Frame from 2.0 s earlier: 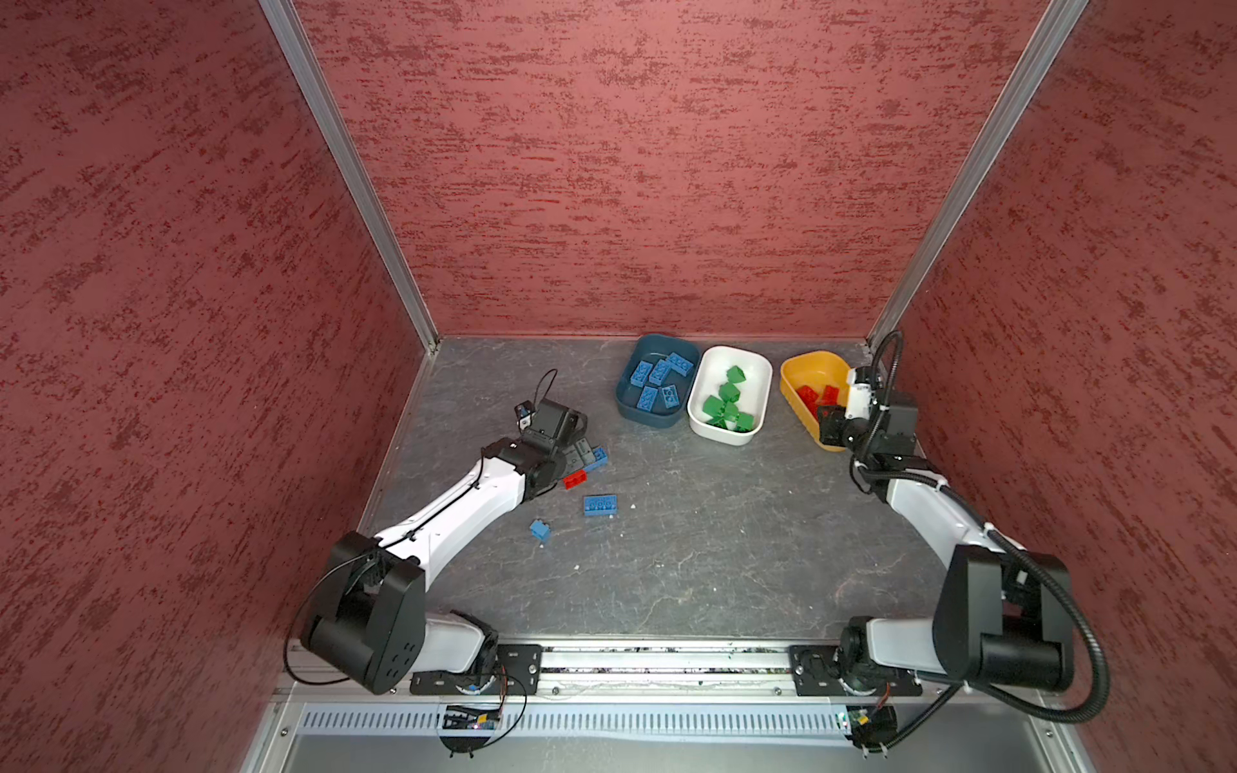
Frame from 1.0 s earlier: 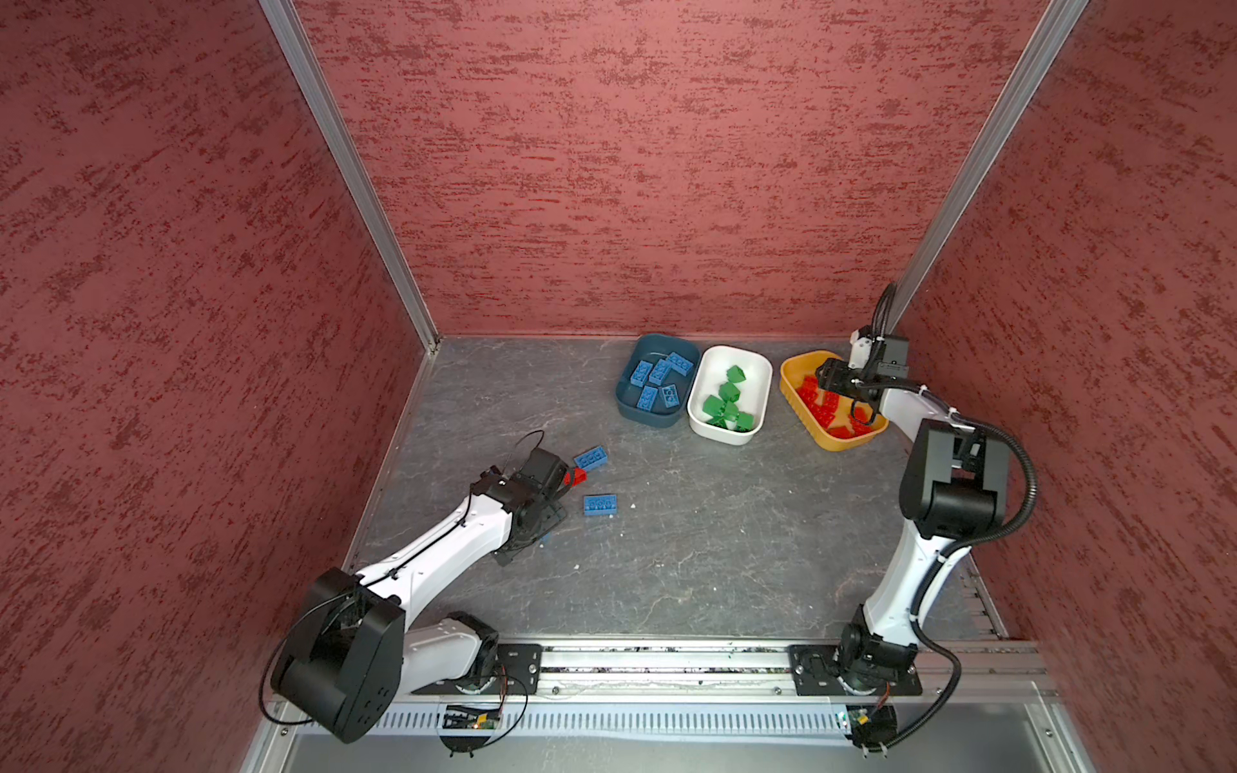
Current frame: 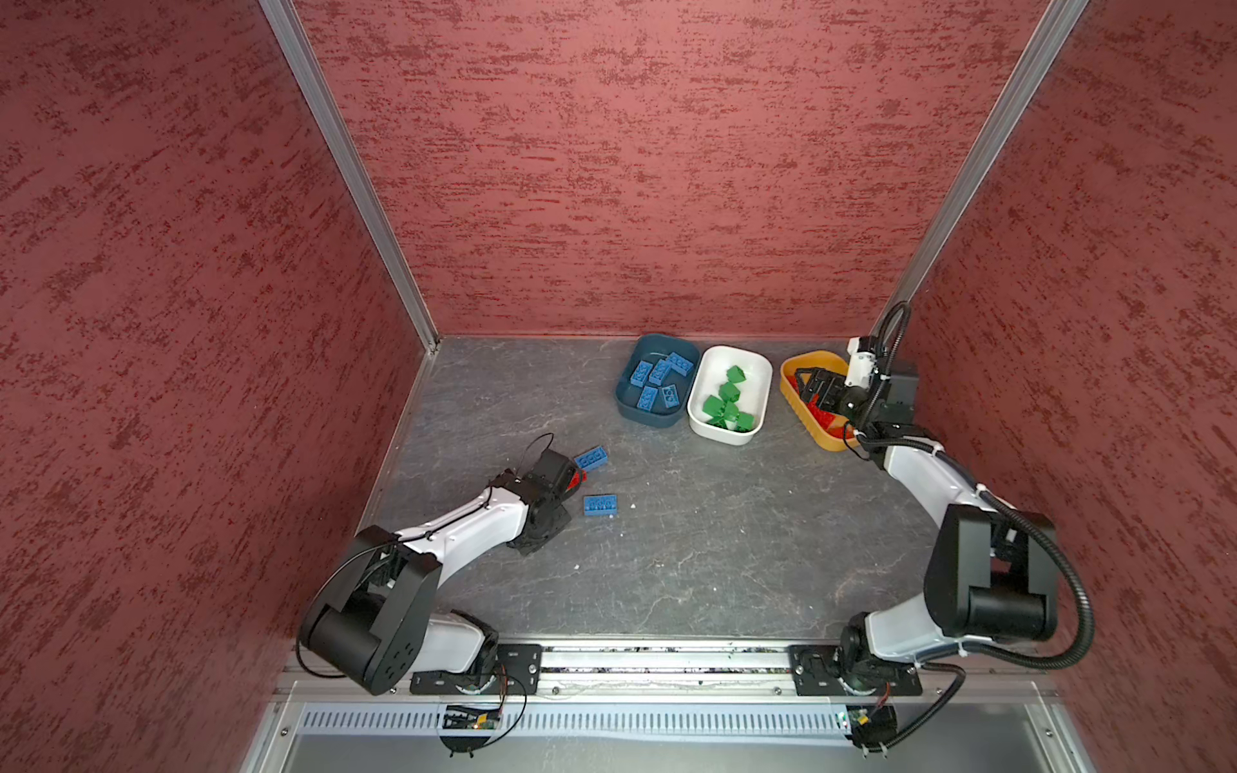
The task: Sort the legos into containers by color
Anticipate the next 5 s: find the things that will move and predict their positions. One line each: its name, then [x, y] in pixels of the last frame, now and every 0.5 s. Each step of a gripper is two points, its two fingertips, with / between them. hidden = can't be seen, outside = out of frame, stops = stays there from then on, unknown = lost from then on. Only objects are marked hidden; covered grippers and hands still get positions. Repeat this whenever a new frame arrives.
robot's left gripper: [540, 535]/[549, 528] [553, 518]/[563, 512] [615, 432]/[624, 428] [657, 386]/[665, 384] [642, 389]/[678, 382] [600, 445]/[645, 442] [576, 502]/[621, 500] [585, 508]/[619, 507] [590, 503]/[620, 501] [627, 433]/[655, 428] [639, 390]/[665, 383]
robot's right gripper: [798, 371]/[835, 382] [789, 381]/[825, 391] [749, 415]/[784, 422] [719, 434]/[755, 437] [715, 439]/[752, 441] [709, 439]/[747, 440] [709, 440]/[747, 442] [709, 440]/[747, 442] [708, 436]/[746, 438] [700, 442]/[736, 438] [698, 445]/[733, 437]

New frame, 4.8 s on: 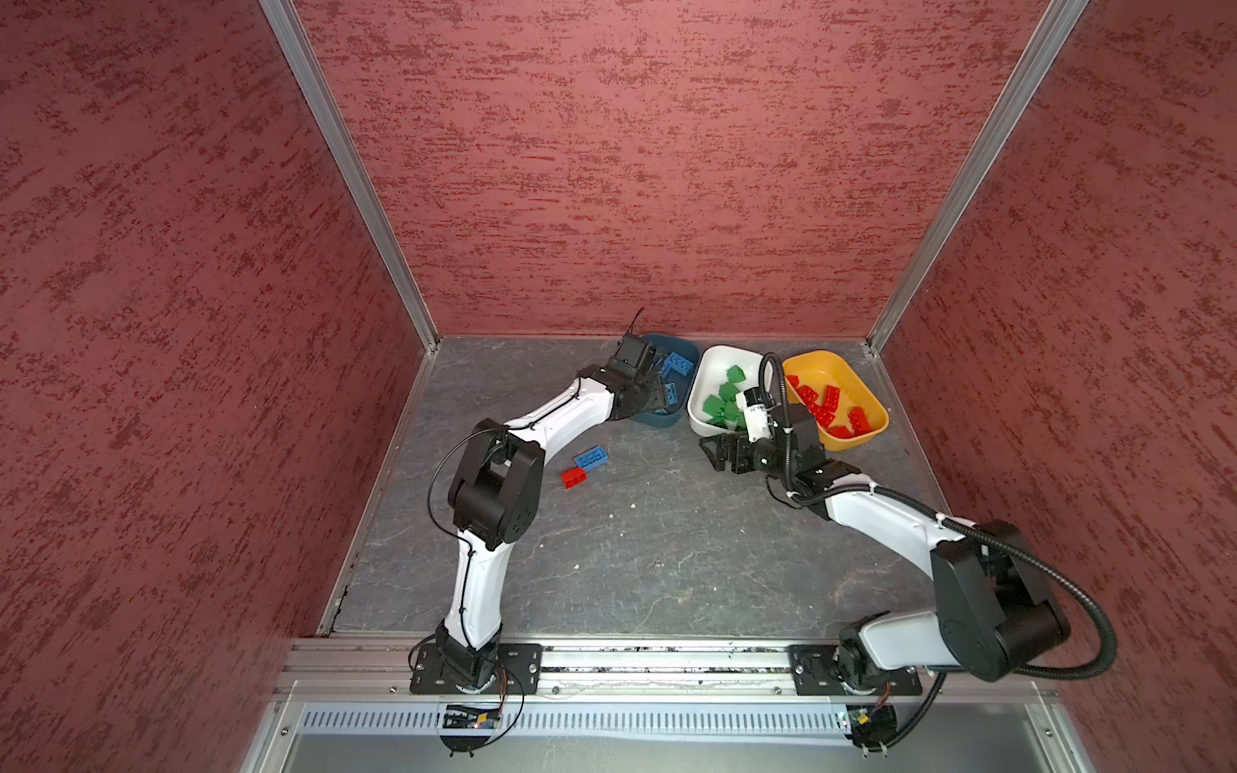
red lego brick: [574, 477] [574, 477] [574, 477] [601, 492] [626, 502] [628, 502] [628, 502] [630, 501] [676, 464] hidden hidden
robot's left gripper: [637, 401]/[664, 395] [637, 380]/[673, 372] [563, 435]/[602, 419] [590, 479]/[627, 461] [611, 496]/[649, 478] [544, 481]/[581, 454] [520, 502]/[557, 472] [529, 504]/[568, 477] [578, 476]/[624, 467] [593, 457]/[639, 456] [569, 459]/[614, 451]
robot's right gripper: [700, 443]/[735, 436] [693, 447]/[729, 437] [683, 456]/[719, 445] [667, 457]/[702, 442] [647, 473]/[677, 449] [625, 521]/[646, 487] [614, 515]/[631, 489] [621, 510]/[633, 492] [667, 468]/[683, 455] [777, 407]/[798, 408] [820, 383]/[839, 389]

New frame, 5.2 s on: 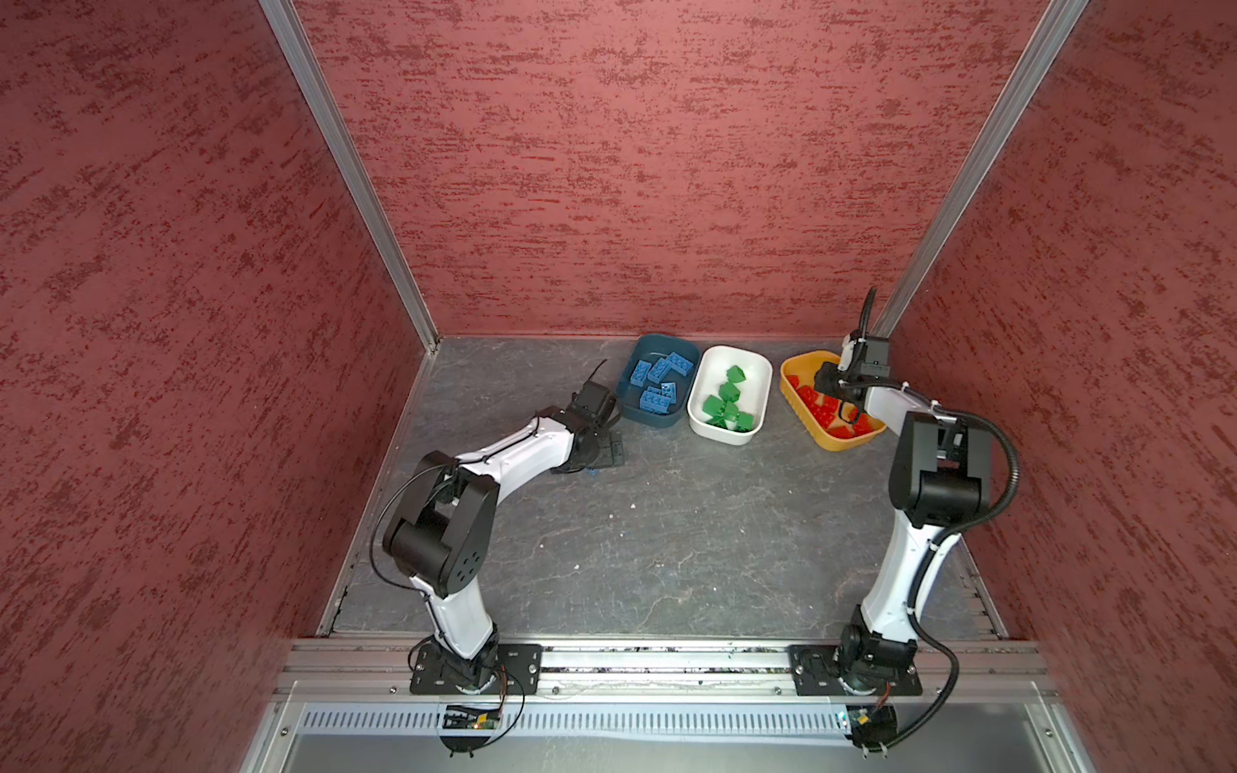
long blue lego brick: hidden [595, 458] [598, 460] [605, 460] [622, 443] hidden hidden [675, 390] stops
robot's left gripper: [570, 460]/[614, 456] [584, 457]/[620, 459] [594, 459]/[615, 462] [599, 460]/[612, 461] [620, 436]/[632, 437] [661, 367]/[672, 366] [658, 373]/[685, 369] [624, 372]/[664, 367] [469, 450]/[515, 432] stops
robot's right gripper: [818, 375]/[837, 381] [811, 377]/[843, 389] [813, 385]/[853, 401] [812, 406]/[852, 422] [816, 419]/[857, 437] [816, 421]/[857, 439] [816, 421]/[856, 440] [827, 440]/[870, 460] [814, 426]/[859, 437] [798, 435]/[842, 438] [804, 430]/[849, 435]

